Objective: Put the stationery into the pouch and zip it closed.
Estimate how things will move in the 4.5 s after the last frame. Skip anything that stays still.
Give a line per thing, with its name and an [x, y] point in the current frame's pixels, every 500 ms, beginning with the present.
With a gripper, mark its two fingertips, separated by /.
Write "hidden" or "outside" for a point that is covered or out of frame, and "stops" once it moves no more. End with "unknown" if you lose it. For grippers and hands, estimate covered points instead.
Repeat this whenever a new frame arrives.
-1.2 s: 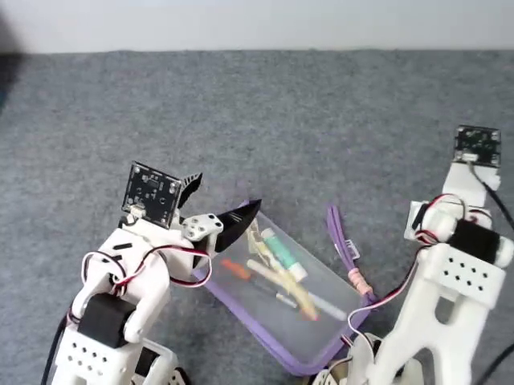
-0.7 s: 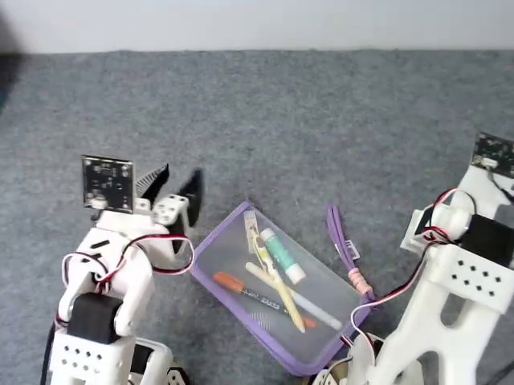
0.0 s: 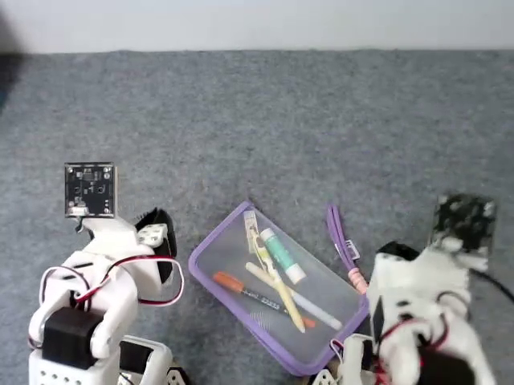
left gripper: [156, 208]/[160, 209] [147, 225]/[153, 225] [147, 242]/[151, 242] [150, 268]/[154, 269] stops
right gripper: [385, 245]/[391, 243] [366, 250]/[371, 248] [351, 256]/[356, 253] [333, 269]/[338, 267] [334, 274]/[339, 273] stops

